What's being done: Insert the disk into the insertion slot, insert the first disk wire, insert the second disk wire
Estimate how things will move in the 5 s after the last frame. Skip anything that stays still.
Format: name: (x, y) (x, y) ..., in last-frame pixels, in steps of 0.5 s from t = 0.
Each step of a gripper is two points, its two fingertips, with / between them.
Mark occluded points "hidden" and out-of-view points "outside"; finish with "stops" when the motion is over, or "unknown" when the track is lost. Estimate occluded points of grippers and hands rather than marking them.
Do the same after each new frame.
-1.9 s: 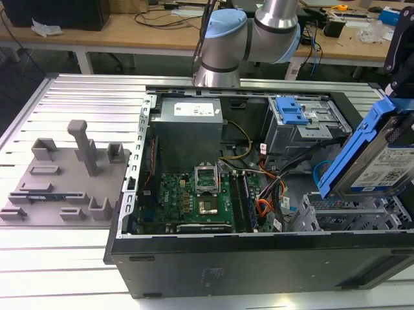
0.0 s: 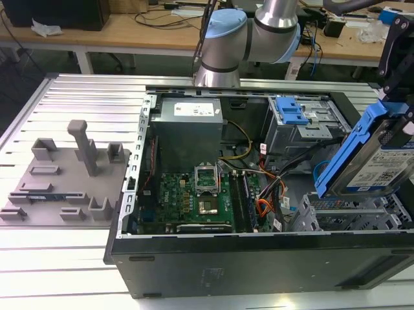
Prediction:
hard disk in blue caddy: (383, 155) (382, 157) (381, 158) (380, 160) (378, 162) (376, 164) (374, 167) (373, 169) (369, 173) (365, 177) (361, 181)
gripper: (379, 124)/(392, 142) (377, 126)/(390, 144) (376, 128)/(389, 146) (375, 131)/(387, 148) (373, 133)/(386, 150) (371, 135)/(384, 153) (369, 138)/(381, 156) (367, 142)/(379, 159) (364, 147)/(375, 164) (358, 154)/(368, 172) (354, 160)/(364, 177)

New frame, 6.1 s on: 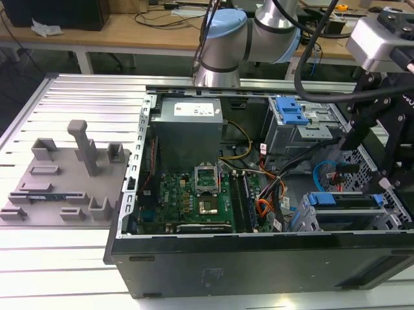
gripper: (349, 153)/(369, 188) (348, 147)/(371, 187) (348, 147)/(371, 187) (348, 147)/(371, 187) (347, 147)/(371, 187) (340, 136)/(362, 169) (347, 148)/(375, 180) (356, 159)/(379, 183) (360, 162)/(380, 184) (358, 158)/(378, 177) (353, 147)/(371, 164)

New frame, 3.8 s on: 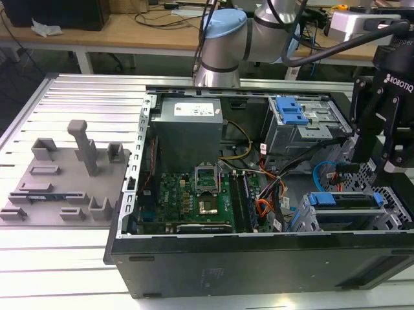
gripper: (360, 162)/(381, 184) (361, 163)/(380, 184) (354, 151)/(372, 168) (361, 147)/(378, 163) (375, 151)/(394, 167) (373, 153)/(390, 169) (364, 151)/(380, 165) (356, 151)/(371, 165) (355, 157)/(364, 165) (351, 157)/(358, 163) (347, 157)/(354, 163)

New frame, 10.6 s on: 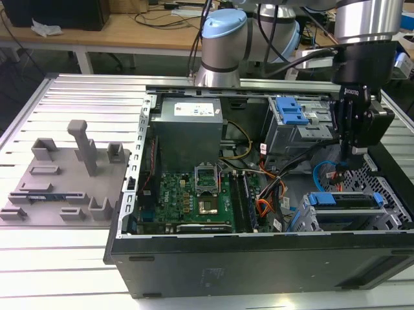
gripper: (348, 163)/(355, 168) (347, 162)/(353, 167) (344, 161)/(350, 166) (341, 163)/(347, 167) (342, 163)/(347, 167) (343, 164)/(346, 166) (346, 164)/(349, 166) (348, 164)/(351, 167) (353, 164)/(356, 167) stops

